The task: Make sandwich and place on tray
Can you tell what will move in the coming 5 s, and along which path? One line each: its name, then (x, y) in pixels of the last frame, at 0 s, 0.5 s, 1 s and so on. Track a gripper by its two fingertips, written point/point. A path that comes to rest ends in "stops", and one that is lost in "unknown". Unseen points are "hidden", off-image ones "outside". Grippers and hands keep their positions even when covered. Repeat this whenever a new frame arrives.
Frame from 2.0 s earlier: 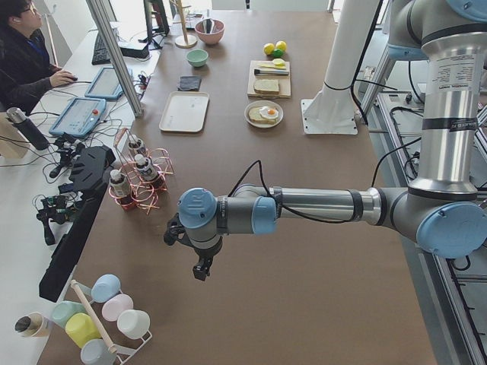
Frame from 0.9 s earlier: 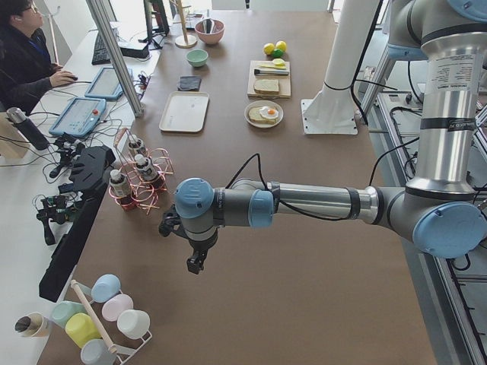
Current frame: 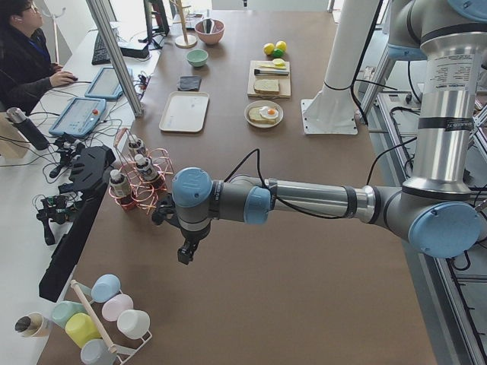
robot's left gripper: (191, 260)/(205, 234) (178, 235)/(196, 213) (191, 192)/(205, 172) (206, 167)/(216, 148) (220, 150)/(227, 131) (224, 145)/(231, 126) stops
robot's right gripper: (247, 12)/(246, 6) (241, 9)/(239, 3) (237, 23)/(236, 18) (241, 44)/(241, 39) (252, 62)/(253, 57) (260, 76)/(261, 71) (264, 83)/(264, 79) (266, 86)/(266, 81) stops

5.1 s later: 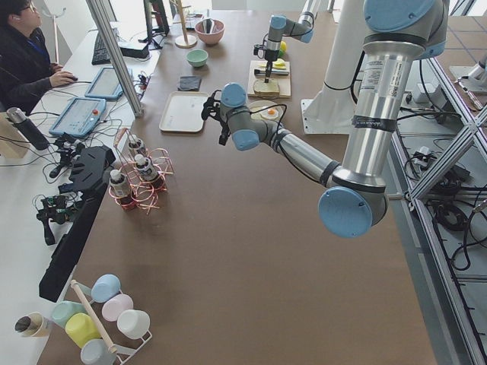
plain bread slice: (266, 86) (262, 86) (260, 86) (262, 95) (264, 104) (265, 109) stops
robot's left gripper: (224, 143)/(231, 125) (224, 143)/(231, 125) (224, 144)/(231, 126) (224, 145)/(231, 127) (223, 146)/(230, 128) (221, 146)/(228, 128) (221, 145)/(228, 127) (224, 141)/(230, 122) (237, 135)/(241, 118) (248, 127)/(251, 111) (257, 131)/(260, 115)
robot's right gripper: (265, 85)/(265, 84) (261, 77)/(261, 77) (259, 83)/(259, 82) (263, 97)/(263, 97) (265, 105)/(265, 105) (265, 106)/(265, 105) (260, 101)/(260, 98) (242, 77)/(244, 73) (235, 53)/(236, 47) (241, 29)/(240, 21) (252, 12)/(251, 5)

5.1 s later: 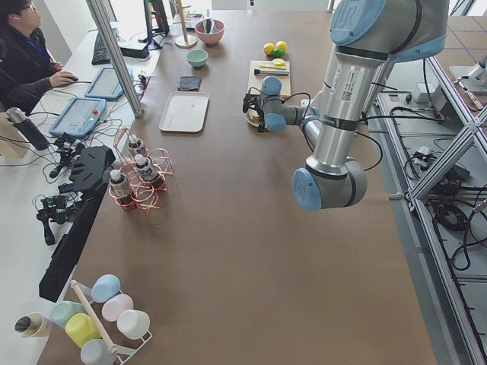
plain bread slice: (266, 109) (266, 109) (266, 109) (266, 109) (267, 109) (268, 109) (266, 107) (257, 103) (242, 98) (220, 100) (199, 101)
round plate with bread and egg: (264, 114) (264, 114) (264, 114) (264, 114) (265, 114) (267, 114) (266, 112) (257, 107) (241, 103) (219, 104) (197, 105)
robot's left gripper: (259, 132)/(262, 116) (264, 135)/(267, 120) (264, 135)/(267, 123) (265, 132)/(266, 126) (264, 130)/(266, 125) (265, 129)/(265, 129) (264, 129)/(264, 128) (256, 124)/(256, 123) (240, 115)/(240, 114) (213, 114)/(213, 113) (190, 119)/(190, 119)

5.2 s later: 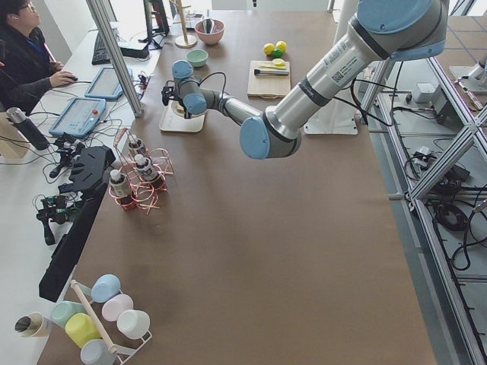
robot's left gripper: (184, 120)/(184, 119) (177, 116)/(177, 116) (179, 113)/(179, 113) (182, 114)/(182, 114) (180, 120)/(181, 110) (185, 125)/(187, 110) (209, 135)/(212, 119) (220, 176)/(227, 159) (210, 236)/(224, 215) (214, 268)/(228, 244) (225, 298)/(235, 269)

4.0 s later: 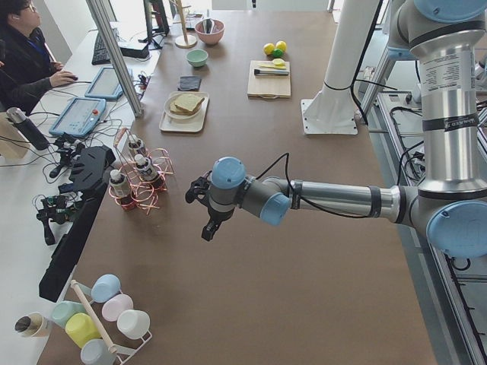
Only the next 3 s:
robot's left gripper: (210, 236)/(224, 215) (214, 268)/(228, 244) (225, 298)/(235, 269) (230, 309)/(237, 278) (219, 303)/(226, 272) (223, 308)/(229, 278) (224, 309)/(230, 278)

